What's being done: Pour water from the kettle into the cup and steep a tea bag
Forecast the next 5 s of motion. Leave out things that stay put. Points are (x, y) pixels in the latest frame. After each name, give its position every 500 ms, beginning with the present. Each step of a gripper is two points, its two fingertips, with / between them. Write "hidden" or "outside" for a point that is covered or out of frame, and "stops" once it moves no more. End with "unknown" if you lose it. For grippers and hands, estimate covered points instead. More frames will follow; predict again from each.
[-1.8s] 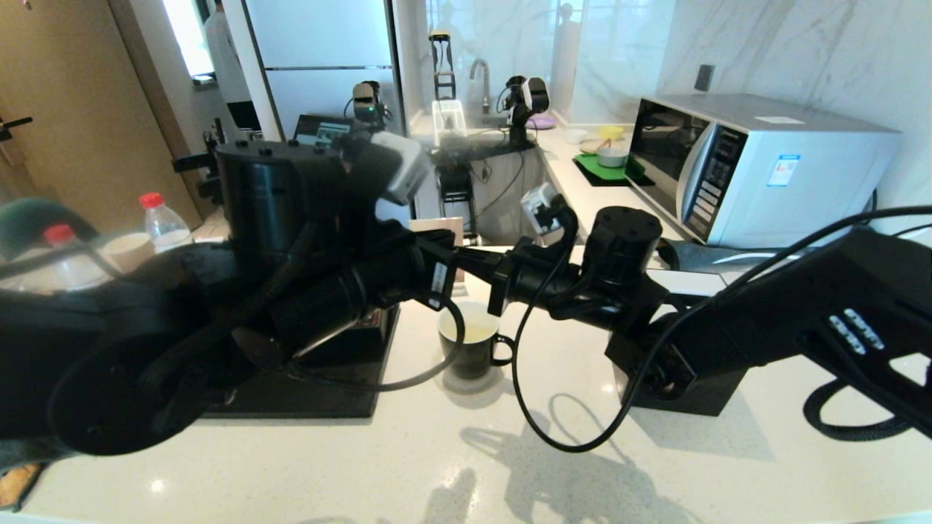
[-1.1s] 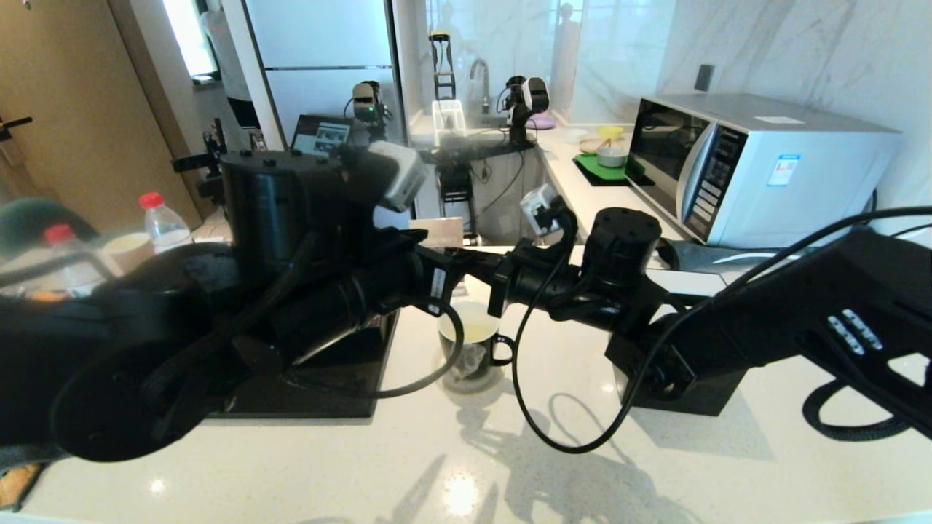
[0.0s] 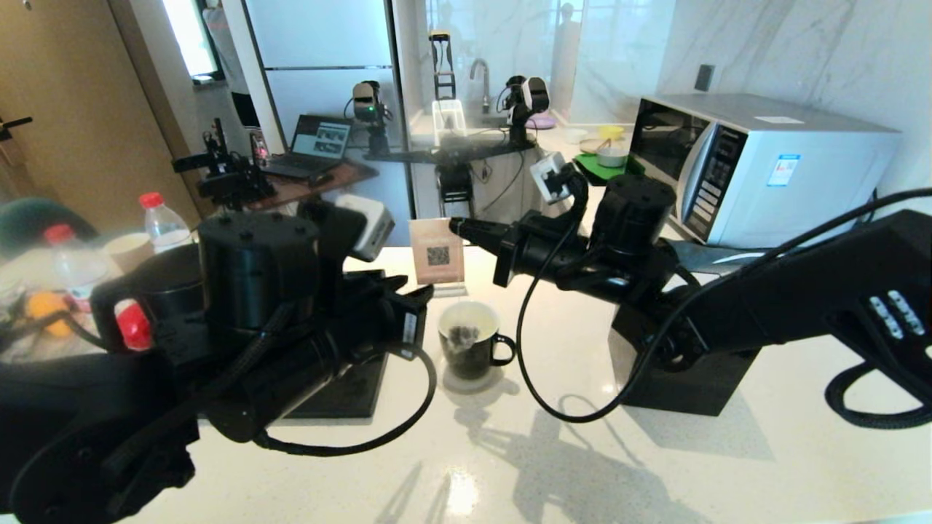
tea bag: (462, 338) (467, 313) (470, 322) (467, 328) (466, 333) (468, 333) (468, 334) (469, 335) (473, 336) (479, 314) (478, 319)
robot's left gripper: (404, 277)/(429, 285) (395, 305)/(397, 305) (338, 347)/(340, 348) (263, 402)/(265, 402) (154, 484)/(157, 484) outside outside outside outside outside outside
robot's right gripper: (444, 219)/(445, 218) (452, 205)/(453, 204) (451, 222)/(452, 221) (451, 237)/(452, 236) (451, 242)/(451, 241) (451, 243)/(452, 242) (452, 245)/(453, 244) (454, 246)/(455, 246) (459, 246)/(460, 245) (463, 214)/(464, 213) (466, 229)/(467, 229)

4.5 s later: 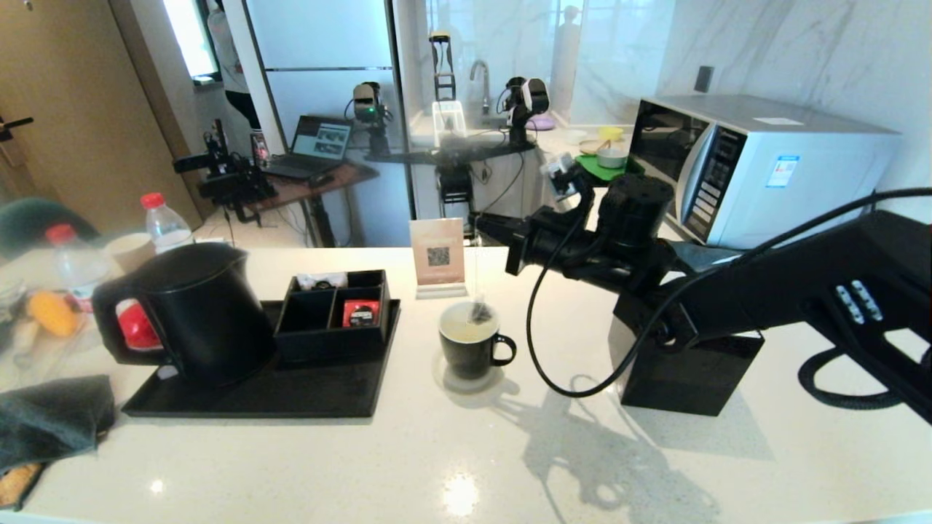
tea bag: (479, 313) (478, 320) (476, 327) (475, 332) (476, 319) (478, 330) (473, 338) (468, 334) (466, 319) (469, 325) (469, 338)
robot's right gripper: (464, 213)/(464, 212) (467, 232)/(468, 232) (469, 263)/(469, 262) (466, 243)/(467, 243) (468, 218)/(469, 217) (469, 233)/(470, 232) (465, 285)/(466, 284) (457, 258)/(457, 257) (454, 201)/(455, 200) (456, 228)/(456, 227) (460, 275)/(461, 274)

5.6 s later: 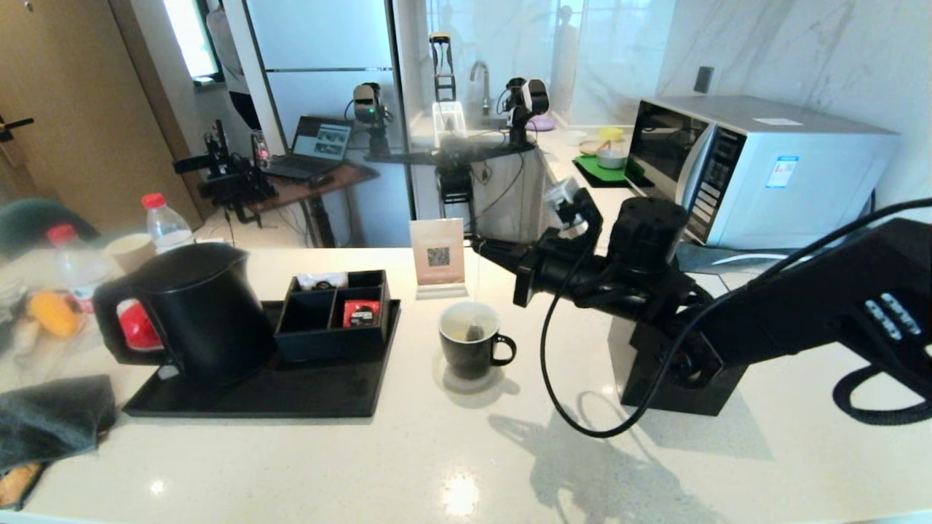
tea bag: (473, 333) (487, 319) (490, 314) (500, 311) (533, 300) (570, 268) (624, 259) (650, 264) (666, 276) (671, 289) hidden
robot's right gripper: (467, 240)/(468, 240) (489, 217)/(490, 216) (494, 211)/(495, 210) (497, 217)/(498, 216) (517, 194)/(518, 193) (581, 150)/(582, 150) (637, 125)/(638, 125) (674, 138)/(674, 138) (689, 156)/(690, 155) (707, 177)/(708, 176) (718, 212)/(719, 212)

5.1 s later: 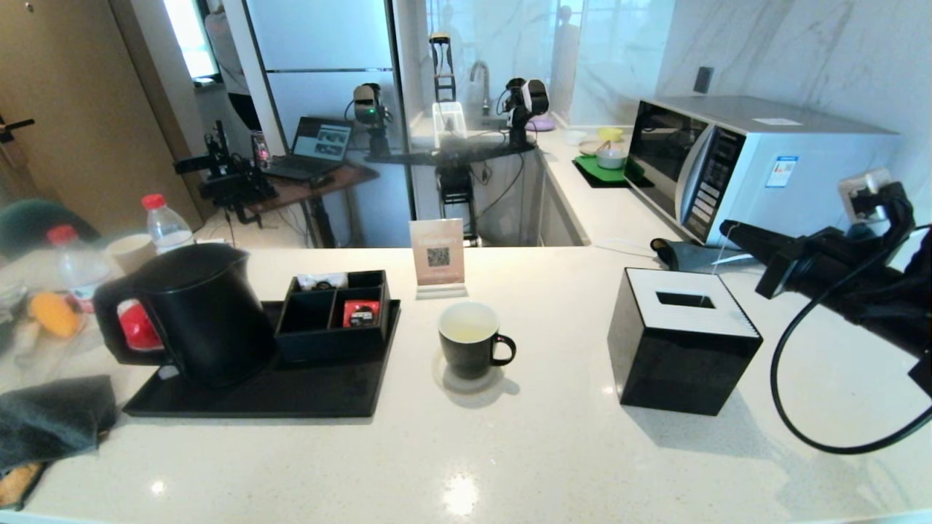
robot's right gripper: (718, 222)/(718, 221) (715, 235)/(716, 235) (715, 248)/(716, 247) (702, 259)/(728, 248) (713, 274)/(757, 258) (740, 282)/(796, 263) (750, 288)/(809, 273) (786, 273)/(841, 261) (838, 260)/(843, 259) (877, 278)/(878, 277) (899, 315)/(901, 315)

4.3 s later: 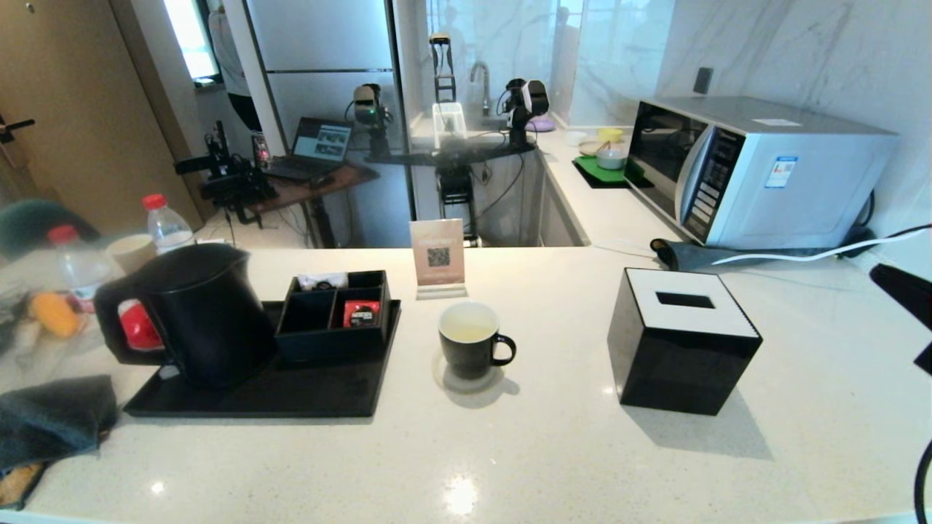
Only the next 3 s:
robot's right gripper: (864, 267)/(865, 267) (895, 302)/(896, 302) (917, 353)/(919, 353) outside outside outside outside

